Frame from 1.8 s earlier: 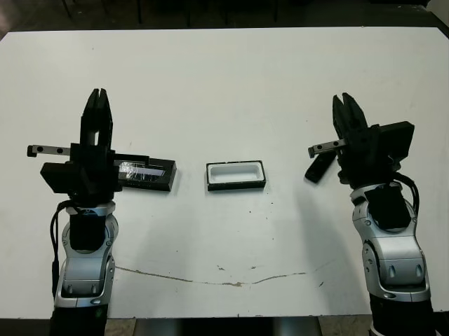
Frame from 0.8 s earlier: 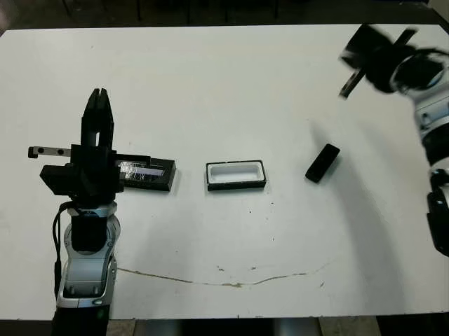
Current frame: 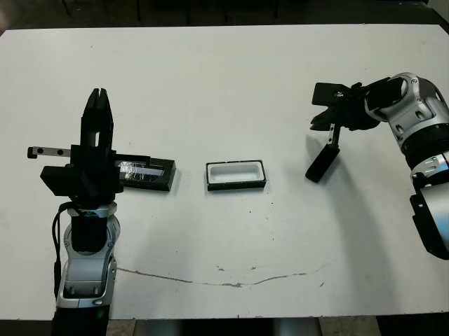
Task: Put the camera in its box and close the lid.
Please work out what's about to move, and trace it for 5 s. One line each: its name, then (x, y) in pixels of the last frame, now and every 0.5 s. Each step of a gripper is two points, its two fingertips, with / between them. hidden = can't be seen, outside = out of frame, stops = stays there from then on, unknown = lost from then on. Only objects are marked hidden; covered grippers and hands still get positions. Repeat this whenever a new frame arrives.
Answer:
small black camera: (323, 163) (323, 163) (327, 166) (336, 176) (336, 184) (334, 190) stops
left gripper: (96, 88)/(103, 88) (96, 90)/(103, 90) (96, 92)/(103, 92) (94, 91)/(101, 91) (94, 91)/(102, 91) (93, 91)/(100, 91) (93, 91)/(100, 91) (91, 92)/(98, 92) (88, 93)/(96, 93) (88, 97)/(96, 97) (88, 99)/(95, 99)
right gripper: (310, 129)/(311, 123) (314, 143)/(315, 137) (320, 149)/(322, 144) (340, 164)/(342, 158) (341, 176)/(342, 171) (342, 187)/(342, 182) (350, 163)/(352, 156) (351, 145)/(356, 136) (346, 147)/(354, 136) (335, 177)/(362, 146) (324, 198)/(358, 162)

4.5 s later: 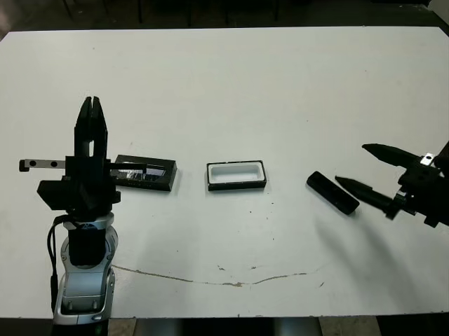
small black camera: (333, 192) (333, 192) (333, 192) (333, 192) (330, 180) (326, 164) (315, 139) (279, 123) (256, 141) (247, 157) (241, 165)
right gripper: (335, 177)/(362, 146) (324, 198)/(358, 162) (316, 212)/(351, 180) (317, 205)/(346, 185) (318, 190)/(341, 173) (318, 173)/(337, 158) (313, 149)/(326, 132) (281, 133)/(287, 113) (259, 150)/(260, 130) (251, 165)/(249, 145) (247, 173)/(244, 153)

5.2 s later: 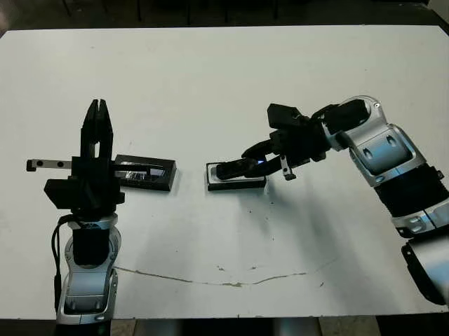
left gripper: (95, 99)/(102, 99) (95, 101)/(102, 101) (95, 102)/(102, 102) (95, 102)/(103, 102) (96, 102)/(104, 102) (97, 103)/(104, 103) (97, 103)/(105, 103) (97, 102)/(105, 102) (97, 98)/(105, 98) (97, 72)/(105, 75) (135, 86)/(138, 92)
right gripper: (245, 176)/(241, 156) (240, 178)/(237, 159) (236, 179)/(233, 160) (244, 170)/(238, 141) (252, 124)/(267, 75) (248, 126)/(267, 86) (249, 152)/(254, 136) (252, 164)/(254, 157) (261, 166)/(265, 159) (296, 115)/(301, 110) (316, 85)/(322, 80)

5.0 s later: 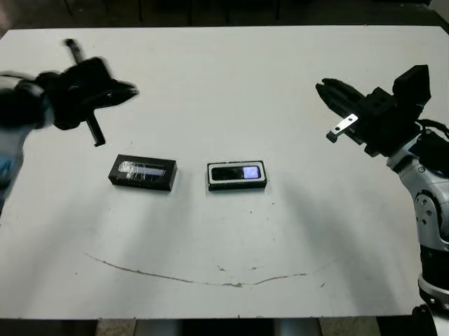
black box lid: (142, 173) (142, 173) (142, 173) (140, 179) (130, 187) (119, 197) (112, 196) (105, 195) (100, 194) stops
left gripper: (135, 86)/(138, 92) (150, 126)/(153, 132) (166, 144)/(168, 150) (173, 166)/(171, 171) (165, 189)/(161, 194) (152, 212)/(148, 216) (141, 214)/(138, 219) (130, 215)/(128, 222) (115, 208)/(123, 218) (94, 189)/(126, 202) (74, 169)/(129, 187)
right gripper: (316, 85)/(322, 80) (314, 89)/(319, 84) (307, 99)/(313, 94) (306, 100)/(312, 94) (306, 101)/(311, 95) (305, 102)/(310, 96) (306, 105)/(311, 99) (306, 109)/(311, 103) (306, 112)/(311, 106) (305, 115)/(310, 110) (305, 118)/(310, 113)

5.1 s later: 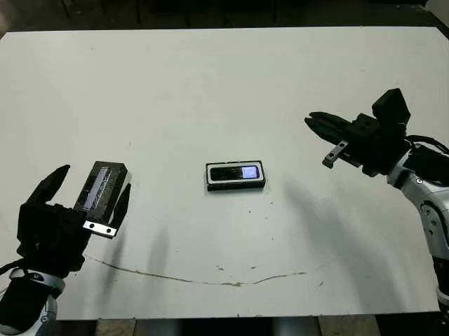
black box lid: (100, 194) (100, 194) (100, 194) (100, 194) (105, 192) (114, 172) (131, 124) (172, 129) (196, 144) (207, 158) (211, 166)
left gripper: (69, 165)/(130, 183) (72, 175)/(128, 189) (75, 184)/(127, 194) (78, 194)/(126, 200) (84, 190)/(125, 198) (95, 168)/(130, 180) (110, 117)/(144, 139) (152, 117)/(178, 145) (182, 133)/(197, 161) (192, 146)/(204, 172) (196, 155)/(208, 181)
right gripper: (304, 119)/(309, 113) (304, 120)/(309, 115) (304, 122)/(308, 116) (303, 123)/(308, 118) (303, 126)/(308, 120) stops

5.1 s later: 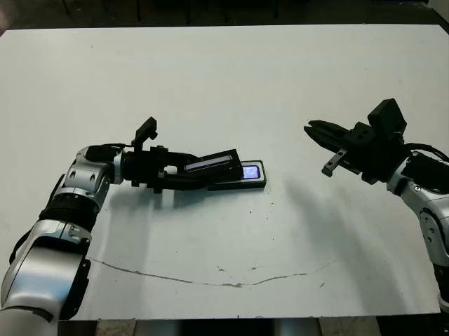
black box lid: (211, 168) (218, 168) (226, 168) (233, 168) (245, 174) (244, 175) (239, 175) stops
left gripper: (196, 156)/(208, 183) (203, 158)/(215, 186) (210, 157)/(220, 186) (217, 156)/(226, 186) (232, 158)/(241, 189) (232, 159)/(241, 192) (213, 154)/(218, 195) (163, 144)/(176, 188) (141, 103)/(170, 141) (204, 92)/(229, 101) (235, 146)/(241, 147)

